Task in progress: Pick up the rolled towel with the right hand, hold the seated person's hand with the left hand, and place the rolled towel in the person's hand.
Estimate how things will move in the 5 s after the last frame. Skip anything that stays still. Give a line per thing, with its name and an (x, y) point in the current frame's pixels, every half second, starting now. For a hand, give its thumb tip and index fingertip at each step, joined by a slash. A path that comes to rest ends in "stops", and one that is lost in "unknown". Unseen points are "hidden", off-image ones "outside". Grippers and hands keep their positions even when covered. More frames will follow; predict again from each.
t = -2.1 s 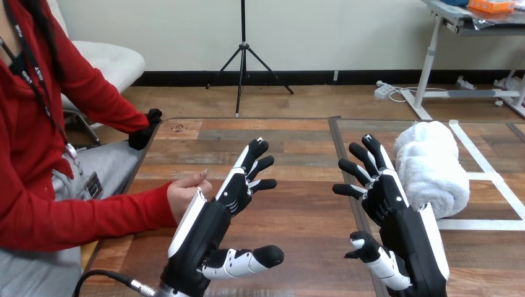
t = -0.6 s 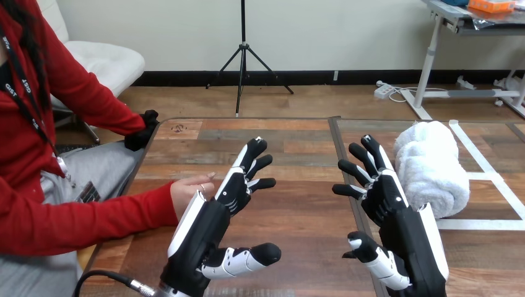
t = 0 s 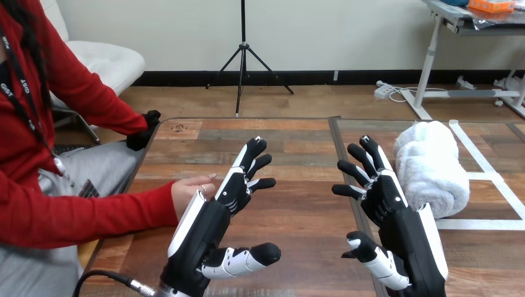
right robot hand: (349, 238)/(365, 138) (348, 238)/(366, 137) (347, 237)/(366, 135) (347, 234)/(369, 132) (351, 225)/(378, 124) (366, 200)/(408, 105) (392, 161)/(452, 73) (415, 124)/(491, 42) (424, 96)/(509, 24) (432, 73)/(521, 13) (438, 62)/(522, 16)

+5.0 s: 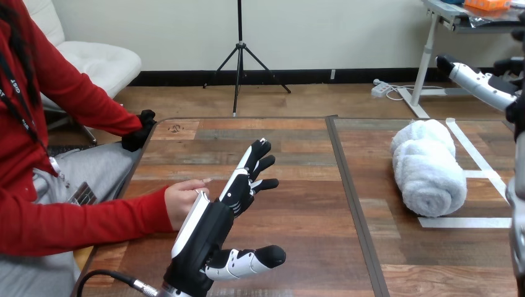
left robot hand: (283, 255)/(263, 140) (284, 256)/(263, 140) (285, 256)/(264, 140) (285, 256)/(265, 140) (285, 258)/(263, 141) (283, 264)/(259, 143) (278, 268)/(255, 146) (277, 268)/(256, 145) (277, 268)/(258, 145) (273, 267)/(256, 141) (268, 265)/(253, 136)
right robot hand: (438, 62)/(523, 16) (428, 70)/(500, 38) (413, 91)/(480, 66) (403, 121)/(457, 99) (402, 139)/(453, 123) (405, 144)/(457, 126) (402, 157)/(455, 135) (397, 165)/(453, 142) (393, 173)/(450, 150) (392, 179)/(450, 154) (392, 184)/(451, 156)

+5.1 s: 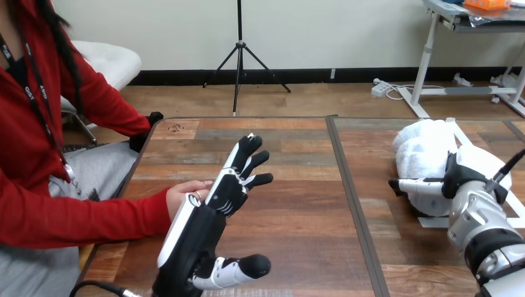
rolled white towel: (431, 168) (434, 171) (436, 175) (434, 176) (432, 177) (422, 179) (406, 182) (392, 181) (382, 175) (372, 163) (364, 155)
left robot hand: (267, 264)/(252, 135) (257, 264)/(243, 136) (249, 259)/(240, 135) (248, 260)/(238, 136) (247, 261)/(237, 137) (246, 262)/(237, 138) (246, 262)/(237, 139) (248, 266)/(239, 143) (252, 277)/(242, 150) (261, 286)/(248, 156) (270, 289)/(252, 158)
right robot hand: (392, 185)/(451, 156) (404, 192)/(454, 158) (413, 196)/(452, 157) (410, 197)/(449, 158) (407, 197)/(445, 160) (398, 201)/(436, 163) (384, 205)/(422, 167) (372, 209)/(411, 169) (364, 210)/(403, 166) (355, 204)/(395, 158) (347, 201)/(386, 152)
person's black-gloved left hand: (153, 127)/(160, 115) (153, 127)/(159, 114) (152, 126)/(157, 113) (152, 125)/(155, 113) (153, 124)/(153, 113) (153, 122)/(151, 111) (152, 120)/(148, 108) (151, 120)/(145, 107) (149, 124)/(143, 111) stops

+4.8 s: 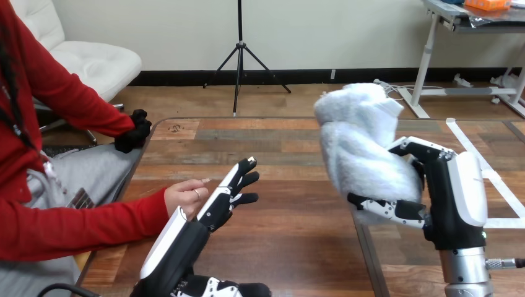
rolled white towel: (367, 153) (360, 158) (360, 159) (359, 159) (358, 160) (354, 158) (350, 153) (347, 152) (346, 152) (348, 156) (347, 158)
left robot hand: (269, 291)/(253, 159) (271, 286)/(250, 157) (262, 287)/(236, 152) (243, 280)/(214, 147) (217, 268)/(188, 139) (199, 262)/(174, 139) (187, 255)/(167, 139) (183, 255)/(168, 146) (179, 261)/(172, 164) (174, 262)/(173, 175) (170, 260)/(172, 183)
right robot hand: (349, 199)/(390, 150) (345, 204)/(381, 154) (344, 205)/(381, 155) (343, 206)/(379, 156) (343, 207)/(377, 157) (340, 206)/(375, 155) (336, 203)/(372, 151) (334, 202)/(370, 150) (334, 204)/(369, 151) (336, 208)/(370, 154) (336, 211)/(369, 156)
person's bare right hand: (209, 180)/(208, 194) (212, 180)/(211, 194) (212, 182)/(211, 194) (213, 182)/(211, 194) (213, 182)/(211, 194) (215, 183)/(212, 195) (215, 183)/(212, 195) (215, 184)/(212, 196) (215, 186)/(213, 198) (215, 187)/(213, 199) (218, 190)/(215, 202)

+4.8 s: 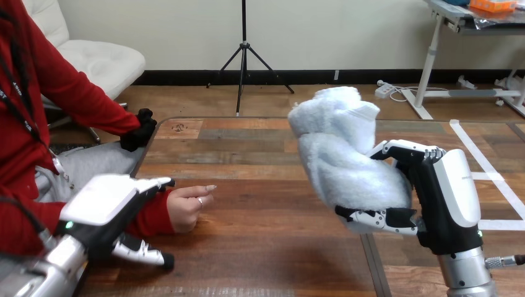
left robot hand: (171, 263)/(173, 182) (168, 256)/(170, 185) (164, 249)/(167, 187) (160, 245)/(164, 190) (157, 243)/(161, 192) (158, 242)/(161, 194) (161, 242)/(164, 195) (162, 243)/(164, 195) (161, 245)/(162, 196) (164, 246)/(164, 197) (166, 248)/(166, 199)
person's bare right hand: (216, 187)/(213, 199) (222, 193)/(217, 205) (228, 200)/(221, 210) (232, 204)/(223, 214) (233, 205)/(224, 215) (236, 207)/(225, 216) (239, 207)/(228, 216) (236, 200)/(227, 212) (235, 201)/(226, 212) (236, 205)/(227, 216) (238, 212)/(229, 224)

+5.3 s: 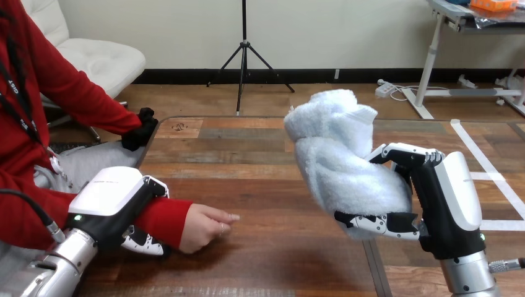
rolled white towel: (347, 164) (343, 175) (332, 193) (323, 206) (312, 213) (301, 212) (287, 213) (279, 214) (270, 218) (258, 226) (248, 235)
left robot hand: (167, 250)/(167, 201) (168, 257)/(169, 206) (171, 262)/(172, 211) (174, 263)/(175, 212) (176, 262)/(179, 210) (178, 259)/(180, 206) (180, 255)/(182, 201) (181, 254)/(183, 200) (182, 256)/(184, 200) (183, 257)/(185, 200) (188, 253)/(189, 192)
right robot hand: (336, 216)/(369, 161) (334, 224)/(364, 170) (324, 237)/(352, 183) (317, 246)/(342, 193) (308, 252)/(331, 199) (297, 251)/(318, 198) (284, 253)/(302, 198) (277, 254)/(294, 200) (271, 261)/(286, 204) (261, 270)/(275, 210) (249, 285)/(262, 221)
person's bare right hand: (239, 217)/(230, 228) (239, 224)/(232, 236) (241, 231)/(235, 242) (246, 234)/(239, 245) (249, 232)/(242, 244) (250, 226)/(243, 238) (251, 219)/(244, 232) (251, 218)/(244, 231) (246, 216)/(244, 230) (239, 211)/(243, 229) (226, 174)/(266, 216)

